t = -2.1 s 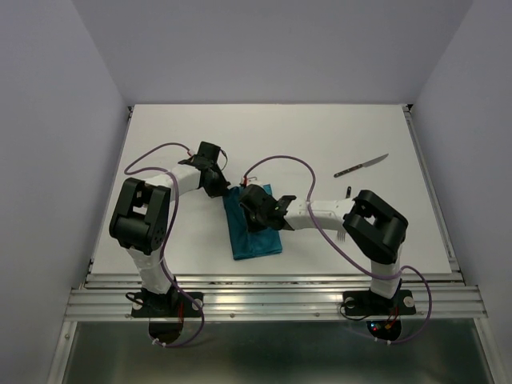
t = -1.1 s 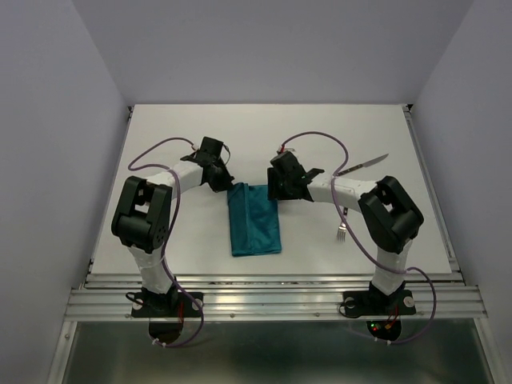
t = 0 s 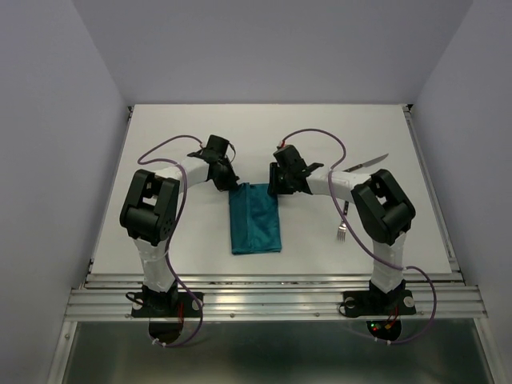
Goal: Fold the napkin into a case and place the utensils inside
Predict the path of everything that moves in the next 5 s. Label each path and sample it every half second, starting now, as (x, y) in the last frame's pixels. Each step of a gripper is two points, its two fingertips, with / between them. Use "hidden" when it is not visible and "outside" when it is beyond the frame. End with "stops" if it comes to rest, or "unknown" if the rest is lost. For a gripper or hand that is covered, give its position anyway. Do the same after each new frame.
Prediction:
robot's right gripper: (269, 190)/(276, 190) (265, 187)/(273, 187) (273, 185)/(273, 185) (272, 188)/(272, 188) (265, 190)/(265, 190) (264, 187)/(272, 186) (272, 183)/(280, 183) (270, 191)/(279, 192) (269, 198)/(275, 199) (269, 195)/(273, 196) (271, 195)/(271, 195)

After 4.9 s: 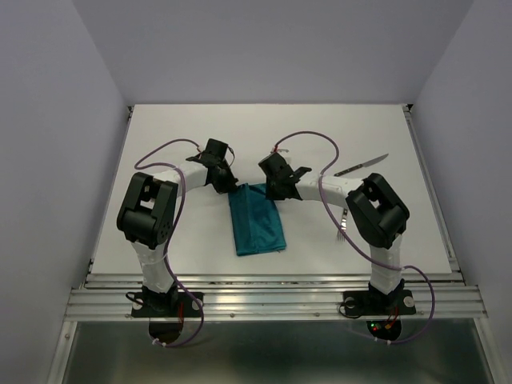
teal cloth napkin: (256, 219) (255, 220) (253, 221) (251, 222) (248, 221) (243, 219) (244, 219) (244, 219) (242, 219) stops
robot's left gripper: (236, 189)/(236, 189) (236, 189)/(236, 189) (236, 189)/(236, 189) (236, 190)/(236, 190) (235, 190)/(235, 190) (226, 187)/(226, 187) (226, 194)/(226, 194) stops
robot's right gripper: (271, 195)/(271, 195) (260, 192)/(260, 192) (249, 194)/(249, 194) (242, 197)/(242, 197) (241, 199)/(241, 199) (240, 198)/(240, 198) (240, 198)/(240, 198) (240, 198)/(240, 198) (235, 195)/(235, 195) (234, 196)/(234, 196) (231, 195)/(233, 195)

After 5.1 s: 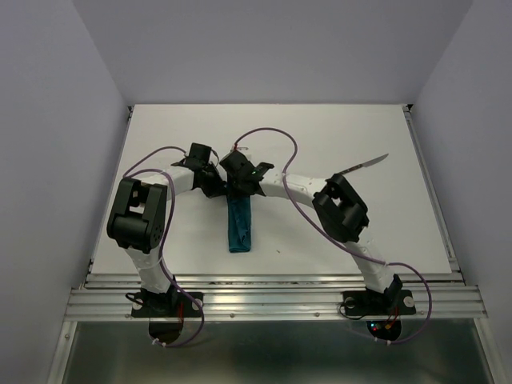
teal cloth napkin: (239, 218) (240, 217) (240, 217) (241, 217) (241, 217) (255, 214) stops
robot's right gripper: (229, 195)/(234, 195) (228, 197)/(237, 196) (231, 192)/(242, 191) (228, 236)/(232, 235) (235, 246)/(237, 245) (268, 236)/(270, 235) (254, 222)/(263, 218) (252, 236)/(260, 230) (259, 236)/(260, 236) stops

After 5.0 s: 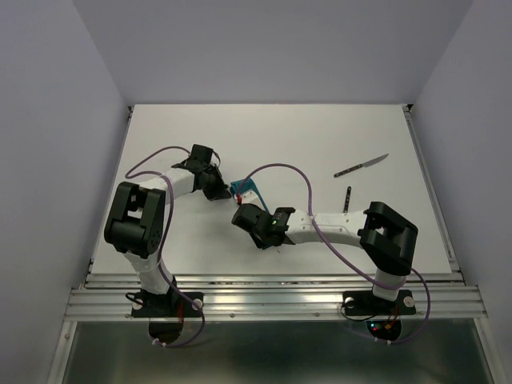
teal cloth napkin: (256, 214) (257, 214) (258, 216) (260, 219) (263, 221) (263, 221) (263, 222) (265, 223) stops
robot's left gripper: (230, 196)/(230, 196) (232, 194)/(232, 194) (232, 194)/(232, 194) (233, 192)/(233, 192) (234, 192)/(234, 192) (237, 180)/(237, 180) (243, 186)/(243, 186) (240, 197)/(240, 197) (232, 195)/(232, 195) (210, 189)/(210, 189) (211, 192)/(211, 192)
robot's right gripper: (261, 236)/(261, 236) (262, 236)/(262, 236) (263, 236)/(263, 236) (270, 242)/(270, 242) (266, 242)/(276, 236) (269, 229)/(269, 229) (271, 245)/(271, 245) (281, 246)/(281, 246) (269, 228)/(272, 227) (240, 214)/(249, 209) (235, 209)/(246, 203)

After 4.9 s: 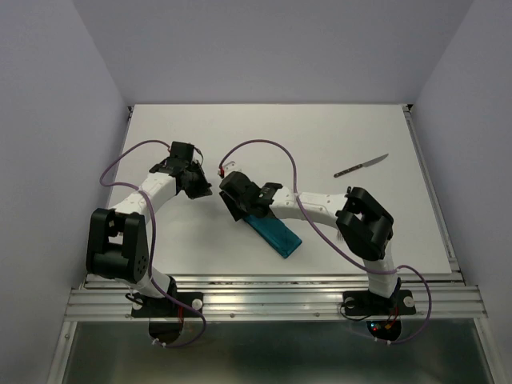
robot's left gripper: (211, 192)/(211, 192) (211, 194)/(211, 194) (212, 194)/(212, 194) (213, 202)/(216, 201) (228, 210)/(232, 208) (233, 216)/(238, 215) (239, 213)/(243, 212) (237, 215)/(241, 215) (240, 214)/(240, 214) (241, 214)/(241, 214) (243, 211)/(243, 211)
robot's right gripper: (235, 210)/(246, 203) (234, 209)/(245, 203) (240, 205)/(240, 205) (242, 207)/(242, 207) (243, 208)/(243, 208) (246, 202)/(246, 202) (244, 203)/(244, 203) (244, 203)/(244, 203) (244, 203)/(244, 203) (243, 207)/(243, 207) (244, 213)/(244, 213)

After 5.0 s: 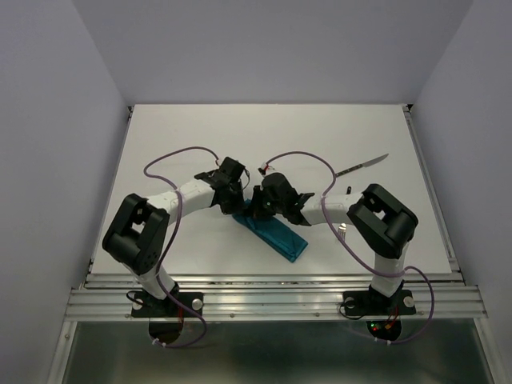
robot's right gripper: (244, 214)/(244, 214) (244, 215)/(244, 215) (244, 214)/(247, 213) (246, 209)/(250, 209) (255, 205)/(255, 205) (254, 209)/(254, 209) (250, 209)/(250, 209) (245, 210)/(245, 210) (253, 210)/(253, 210) (253, 205)/(253, 205) (249, 207)/(249, 207)

